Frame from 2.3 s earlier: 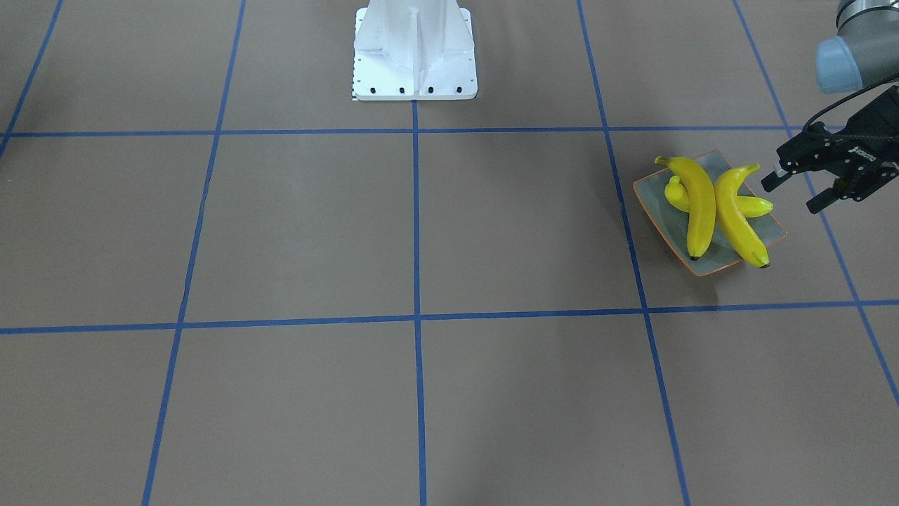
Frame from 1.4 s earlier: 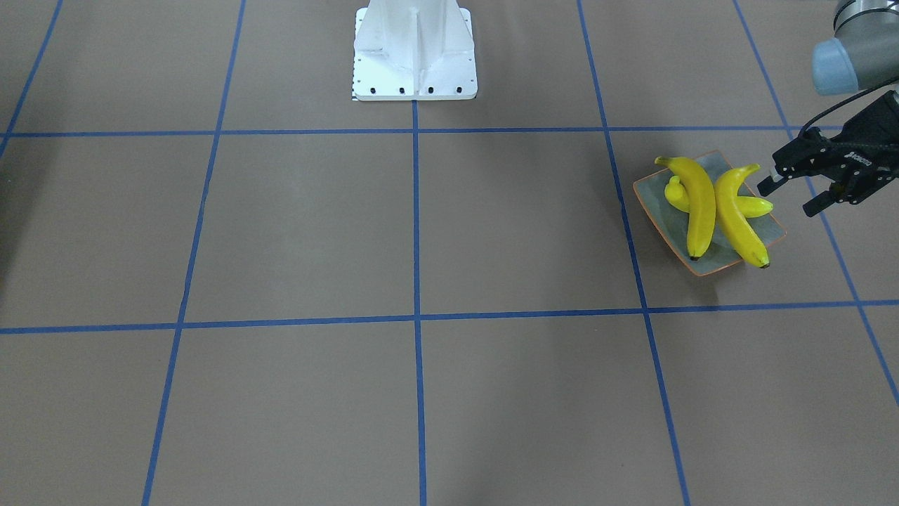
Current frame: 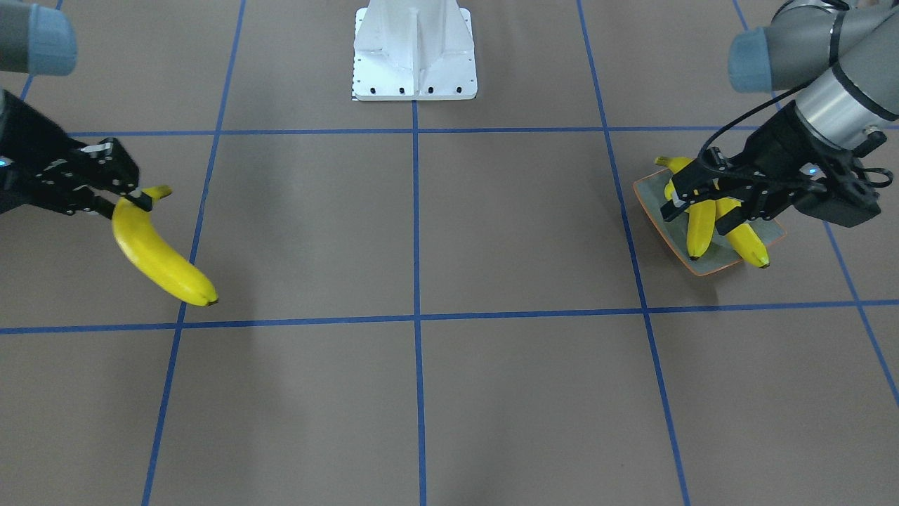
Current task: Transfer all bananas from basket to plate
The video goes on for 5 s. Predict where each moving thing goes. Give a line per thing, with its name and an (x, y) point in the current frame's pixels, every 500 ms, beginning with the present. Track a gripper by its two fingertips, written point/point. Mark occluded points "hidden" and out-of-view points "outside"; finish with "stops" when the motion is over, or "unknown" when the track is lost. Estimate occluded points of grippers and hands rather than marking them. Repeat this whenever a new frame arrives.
yellow banana: (159, 256) (246, 225) (334, 194) (389, 179) (417, 178) (429, 174) (433, 170) (435, 166) stops
robot's left gripper: (715, 230)/(664, 217) (645, 217)/(584, 207) (616, 185)/(555, 186) (555, 137)/(497, 150) (488, 144)/(430, 170) (492, 153)/(438, 188) (478, 159)/(429, 202) (469, 156)/(422, 200) (471, 152)/(425, 196) (471, 152)/(426, 194) (463, 162)/(433, 190)
robot's right gripper: (150, 206)/(124, 217) (270, 171)/(245, 183) (331, 153)/(304, 163) (373, 138)/(346, 146) (402, 142)/(375, 149) (405, 143)/(377, 149) (409, 137)/(382, 143) stops

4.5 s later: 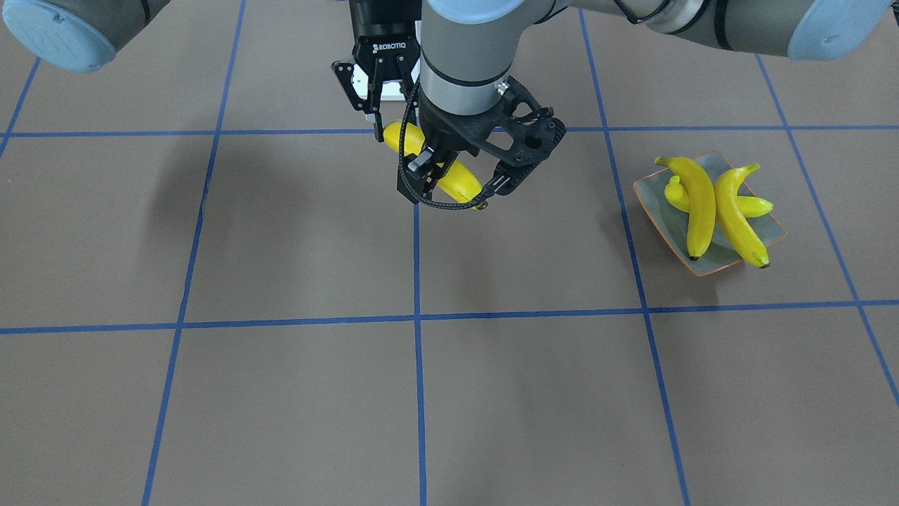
yellow banana: (434, 164) (438, 160) (441, 156) (444, 150) (511, 141) (591, 141) (673, 141) (739, 144) (731, 163) (732, 182) (732, 193)
robot's left gripper: (471, 152)/(426, 194) (463, 162)/(433, 190) (467, 162)/(447, 180) (470, 158)/(449, 175) (529, 151)/(508, 165) (643, 143)/(618, 150) (728, 141)/(701, 139) (746, 160)/(720, 159) (738, 180)/(714, 180) (741, 202)/(718, 202) (742, 220)/(720, 219)
robot's right gripper: (410, 139)/(382, 143) (412, 138)/(383, 142) (415, 131)/(381, 137) (415, 116)/(352, 126) (374, 99)/(310, 111) (333, 122)/(267, 131) (287, 153)/(218, 161) (271, 170)/(202, 177) (256, 181)/(187, 187) (250, 185)/(181, 190) (248, 187)/(180, 192)

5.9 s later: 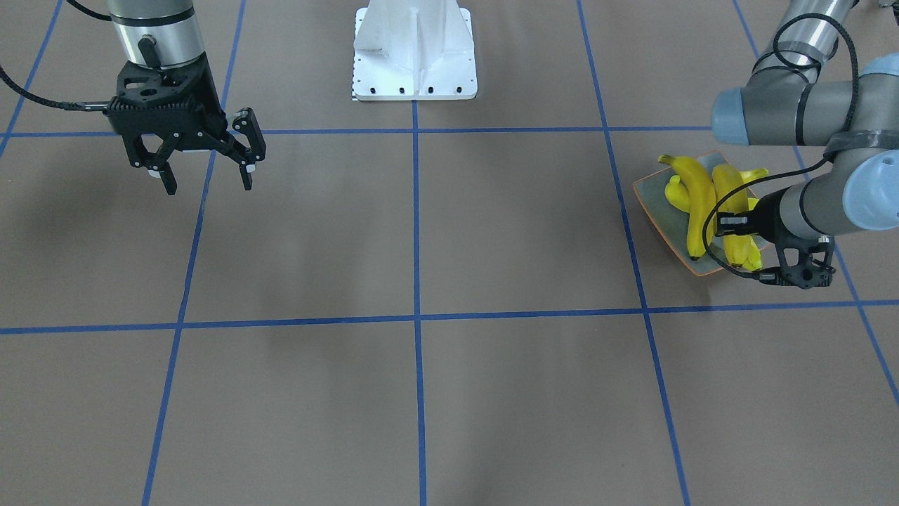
robot's left gripper: (740, 231)/(717, 230) (757, 230)/(707, 228) (762, 222)/(708, 216) (821, 217)/(761, 206) outside/(846, 203) outside outside outside outside outside outside
robot's right gripper: (247, 188)/(178, 193) (246, 189)/(176, 193) (220, 191)/(149, 195) (93, 213)/(20, 215) outside outside outside outside outside stops

